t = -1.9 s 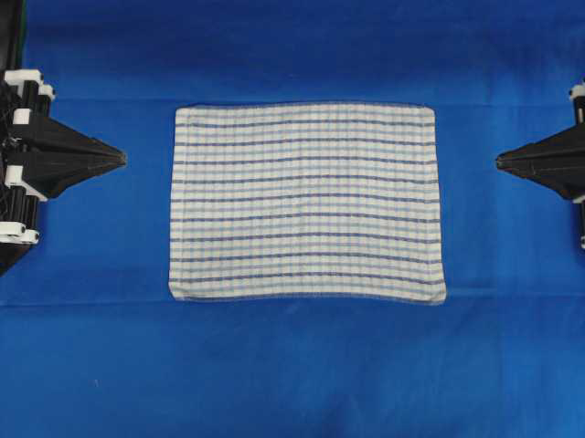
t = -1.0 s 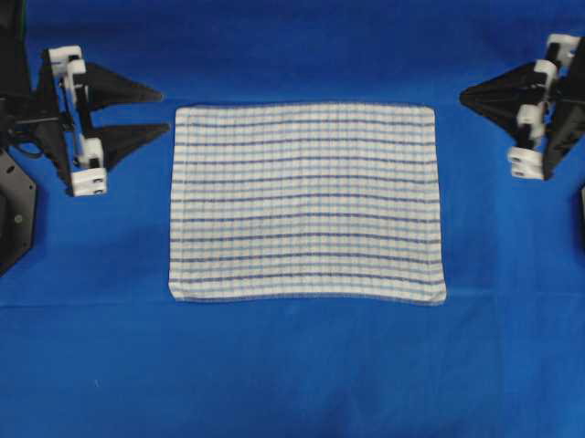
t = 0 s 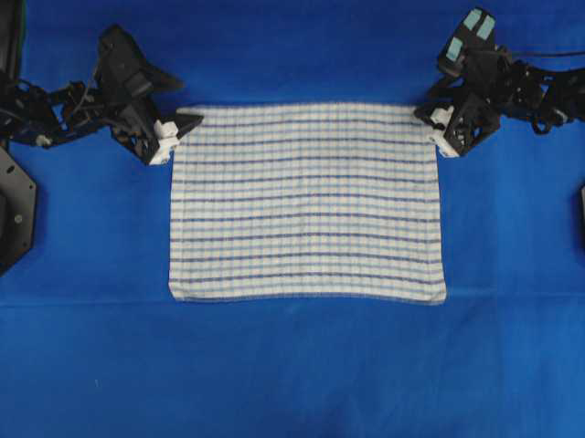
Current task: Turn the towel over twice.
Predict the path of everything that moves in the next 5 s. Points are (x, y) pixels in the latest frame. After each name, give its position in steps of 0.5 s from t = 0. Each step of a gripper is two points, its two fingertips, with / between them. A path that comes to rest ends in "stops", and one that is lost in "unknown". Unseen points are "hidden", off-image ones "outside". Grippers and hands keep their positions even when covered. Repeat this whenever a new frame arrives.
blue-striped white towel: (306, 202) (308, 179) (311, 156) (307, 80) (307, 31) (311, 57) (317, 136) (310, 177) (307, 202) stops
robot's left gripper: (184, 76)/(207, 113) (195, 102)/(197, 107) (187, 53)/(190, 58) outside outside (174, 42)/(176, 49) (195, 204)/(195, 209) (191, 289)/(191, 294) (191, 294)/(190, 300) (205, 273)/(194, 328) (184, 206)/(174, 265)
robot's right gripper: (411, 123)/(435, 89) (419, 112)/(427, 100) (432, 62)/(443, 50) outside outside (466, 50)/(477, 35) (451, 197)/(457, 183) (434, 282)/(438, 267) (429, 296)/(433, 280) (434, 307)/(443, 258) (448, 234)/(451, 175)

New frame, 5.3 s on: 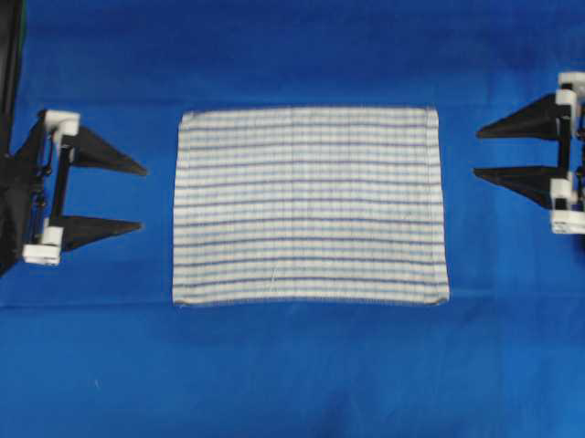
blue-striped white towel: (309, 204) (309, 204) (309, 204) (309, 204) (309, 204) (309, 204) (309, 193) (307, 137) (305, 81) (304, 54) (306, 123)
robot's left gripper: (148, 167)/(140, 228) (125, 150)/(120, 211) (141, 121)/(146, 179) (182, 87)/(201, 132) (191, 87)/(211, 125) (199, 106)/(201, 110) (201, 99)/(203, 103) (185, 3)/(188, 9) outside outside (193, 193)/(193, 198)
robot's right gripper: (473, 188)/(478, 126) (481, 178)/(486, 121) (461, 145)/(477, 94) (426, 114)/(452, 75) (419, 122)/(444, 86) (429, 114)/(437, 102) (427, 103)/(435, 91) (454, 12)/outside outside outside (450, 173)/(459, 160)

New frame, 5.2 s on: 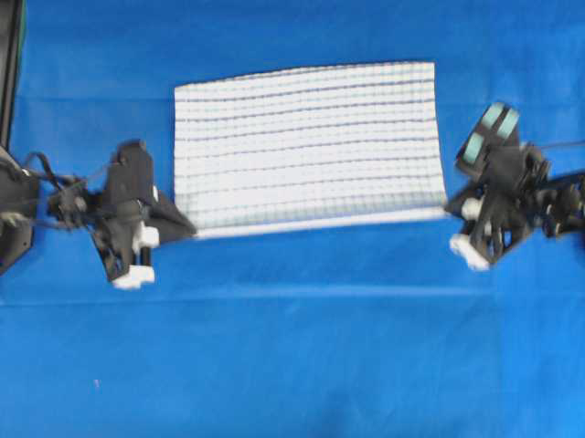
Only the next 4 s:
blue-striped white towel: (307, 149) (306, 191) (303, 203) stops
robot's left gripper: (199, 235)/(199, 240) (198, 307)/(197, 311) (195, 311)/(194, 316) (200, 273)/(192, 321) (194, 219)/(182, 279) (161, 118)/(161, 185) (155, 105)/(159, 172) (108, 98)/(114, 164) (85, 121)/(89, 182)
robot's right gripper: (447, 213)/(456, 200) (442, 280)/(450, 267) (437, 288)/(445, 274) (417, 301)/(441, 256) (429, 256)/(448, 201) (485, 169)/(507, 105) (491, 155)/(514, 93) (521, 137)/(547, 76) (528, 147)/(551, 95)

